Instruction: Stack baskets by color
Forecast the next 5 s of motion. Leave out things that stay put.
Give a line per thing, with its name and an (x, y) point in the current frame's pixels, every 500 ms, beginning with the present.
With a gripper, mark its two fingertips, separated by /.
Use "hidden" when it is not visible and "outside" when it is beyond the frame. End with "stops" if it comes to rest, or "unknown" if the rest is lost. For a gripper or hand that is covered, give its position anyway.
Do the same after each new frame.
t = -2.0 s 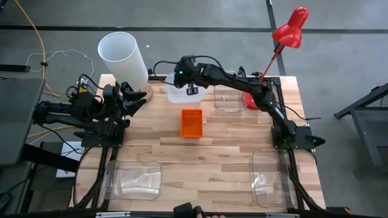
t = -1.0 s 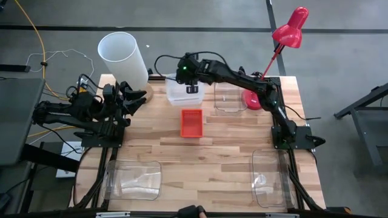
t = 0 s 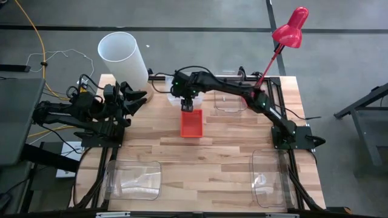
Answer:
robot's left gripper: (147, 93)/(147, 98) (147, 93)/(147, 98) (147, 93)/(147, 98) (147, 93)/(147, 98) (147, 93)/(147, 98) (147, 93)/(147, 98) (147, 93)/(147, 98) (149, 94)/(149, 100) (149, 94)/(149, 100) (154, 97)/(154, 102) (155, 98)/(155, 104)
robot's right gripper: (183, 103)/(184, 96) (183, 102)/(184, 97) (186, 103)/(186, 100) (185, 99)/(185, 99) (185, 98)/(185, 98) (185, 99)/(185, 99) (189, 101)/(191, 95) (202, 102)/(204, 95) (219, 113)/(222, 107) (220, 113)/(222, 106) (238, 149)/(242, 145)

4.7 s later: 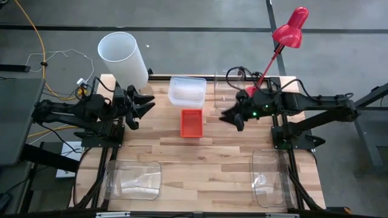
clear plastic basket: (270, 179) (270, 179) (270, 179) (270, 179) (268, 182) (261, 154) (245, 98) (238, 83) (235, 84) (234, 86) (234, 87)
robot's right gripper: (220, 119)/(221, 114) (249, 167)/(257, 164) (250, 177)/(259, 175) (249, 175)/(257, 174) (248, 174)/(251, 174) (246, 161)/(246, 161) (219, 95)/(219, 95) (216, 77)/(216, 77) (217, 78)/(217, 78) (217, 80)/(217, 80) (216, 83)/(218, 83)

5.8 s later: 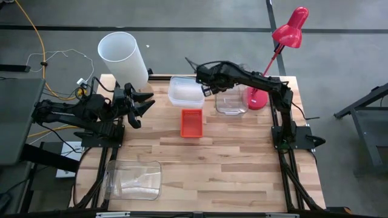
robot's right gripper: (218, 88)/(224, 86) (235, 102)/(242, 99) (242, 101)/(249, 101) (243, 96)/(249, 96) (245, 94)/(248, 94) (244, 96)/(247, 96) (245, 95)/(245, 95) (244, 89)/(244, 89) (244, 90)/(244, 90) (245, 93)/(245, 93) (244, 97)/(244, 97)

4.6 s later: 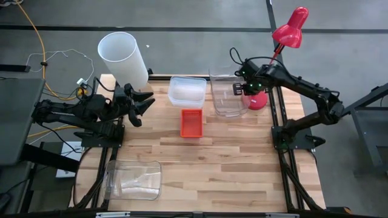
robot's left gripper: (153, 94)/(155, 99) (153, 93)/(155, 98) (153, 93)/(155, 98) (153, 92)/(155, 97) (152, 91)/(154, 95) (152, 91)/(154, 95) (154, 95)/(155, 100) (159, 106)/(160, 113) (142, 145)/(141, 156) (137, 159)/(136, 169) (139, 159)/(138, 169)
robot's right gripper: (244, 94)/(244, 94) (245, 97)/(245, 97) (242, 95)/(247, 95) (253, 104)/(261, 102) (250, 110)/(251, 110) (245, 112)/(245, 112) (244, 92)/(244, 92) (241, 88)/(241, 88) stops

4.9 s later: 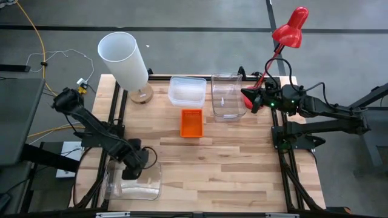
clear plastic basket: (132, 180) (138, 177) (160, 152) (199, 105) (220, 86) (224, 87) (227, 88) (228, 90) stops
robot's left gripper: (138, 158)/(137, 169) (139, 164)/(139, 165) (156, 145)/(156, 145) (200, 89)/(200, 89) (212, 81)/(212, 81) (215, 85)/(215, 85) (216, 82)/(216, 82) (213, 85)/(213, 85) (213, 85)/(214, 85) (213, 85)/(217, 85) (212, 62)/(217, 64)
robot's right gripper: (241, 90)/(241, 90) (241, 90)/(241, 90) (241, 89)/(241, 89) (244, 81)/(244, 81) (251, 73)/(251, 73) (257, 70)/(257, 70) (255, 72)/(255, 72) (254, 72)/(254, 72) stops

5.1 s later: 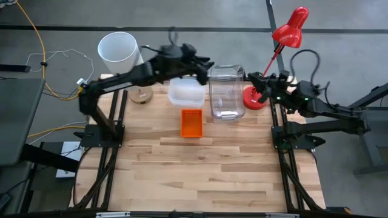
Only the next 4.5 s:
clear plastic basket: (228, 96) (228, 96) (228, 96) (228, 96) (229, 95) (228, 97) (229, 99) (232, 106) (233, 111) (234, 111)
clear plastic basket: (227, 92) (227, 92) (227, 92) (227, 92) (229, 91) (228, 94) (230, 97) (233, 104) (234, 111) (234, 110)
clear plastic basket: (227, 99) (227, 99) (227, 99) (227, 99) (228, 98) (228, 100) (229, 101) (231, 108) (233, 113) (234, 113)
robot's left gripper: (210, 60)/(214, 63) (175, 76)/(175, 82) (165, 83)/(165, 88) stops
robot's right gripper: (248, 74)/(248, 74) (231, 84)/(237, 80) (239, 83)/(248, 81) (237, 80)/(246, 79) (242, 78)/(243, 78) (243, 77)/(243, 77) (244, 79)/(244, 79) (243, 91)/(243, 91) (245, 97)/(245, 97) (243, 94)/(244, 94)

